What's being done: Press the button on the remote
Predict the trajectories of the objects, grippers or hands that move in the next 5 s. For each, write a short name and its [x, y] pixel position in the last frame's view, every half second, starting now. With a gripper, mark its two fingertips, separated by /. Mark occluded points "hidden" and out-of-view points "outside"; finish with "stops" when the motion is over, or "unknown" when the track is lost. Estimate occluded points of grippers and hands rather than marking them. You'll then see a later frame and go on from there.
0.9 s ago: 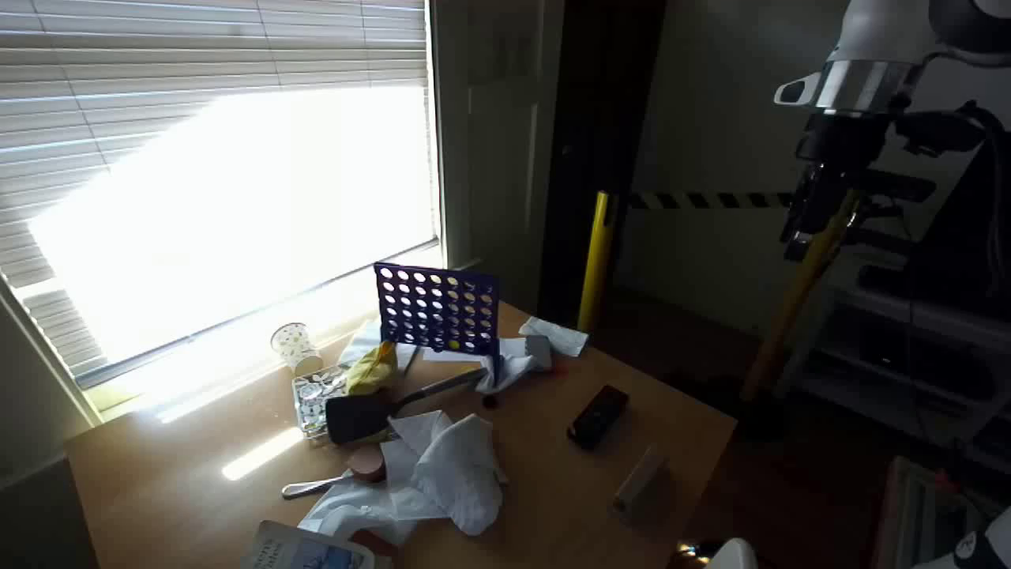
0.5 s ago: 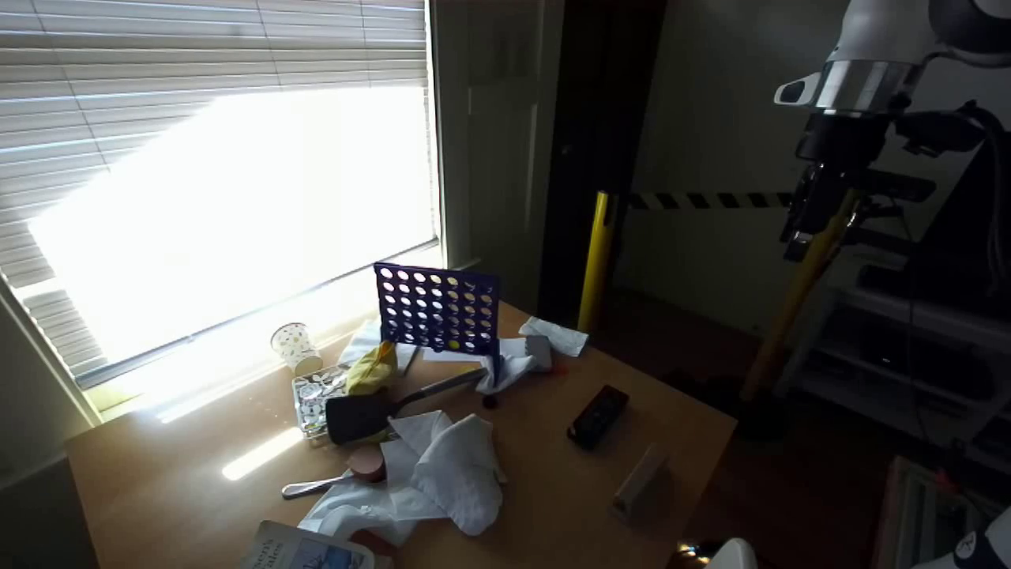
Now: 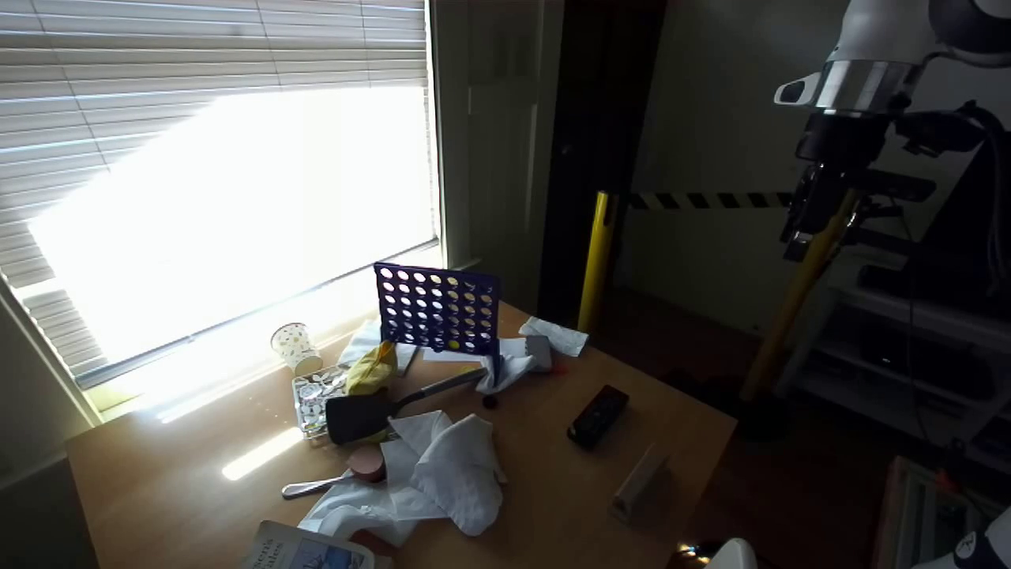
gripper: [788, 241]/[790, 256] [758, 231]/[767, 253] [690, 254]/[712, 282] [644, 293]/[668, 323] [641, 297]/[665, 327] [636, 337]/[657, 357] [629, 363]/[634, 368] [628, 373]/[628, 373] [632, 383]/[632, 383] [631, 386]/[631, 386] [625, 390]/[625, 391]

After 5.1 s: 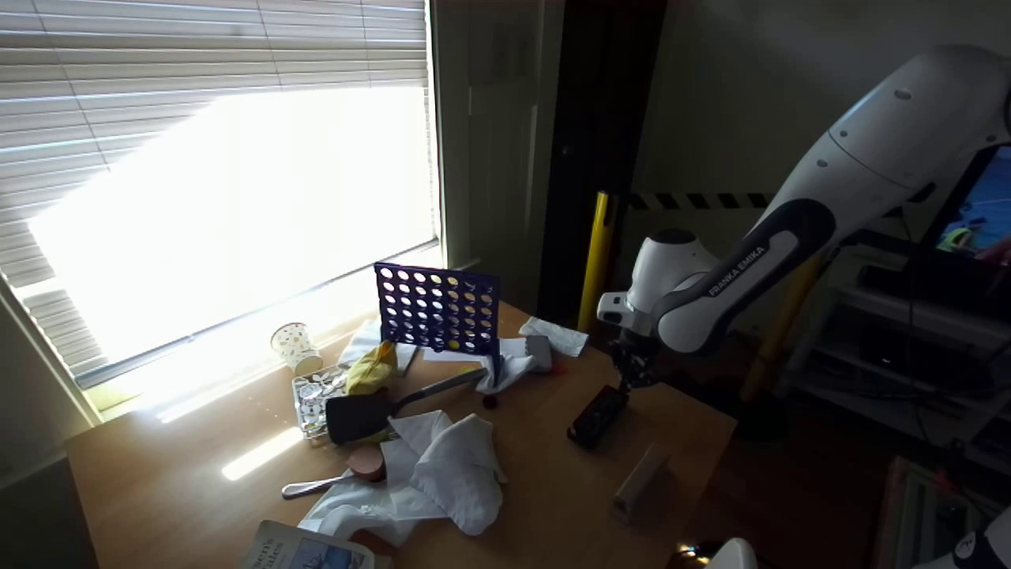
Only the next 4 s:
black remote control: [597, 416] [597, 416] [597, 416] [598, 417] [605, 420] [613, 424] stops
gripper: [624, 391]/[624, 391] [623, 392]/[624, 393] [623, 392]/[624, 393] [624, 393]/[624, 393] [621, 391]/[621, 391] [619, 390]/[619, 390] [615, 383]/[615, 383] [615, 365]/[625, 377] [637, 346]/[652, 371]

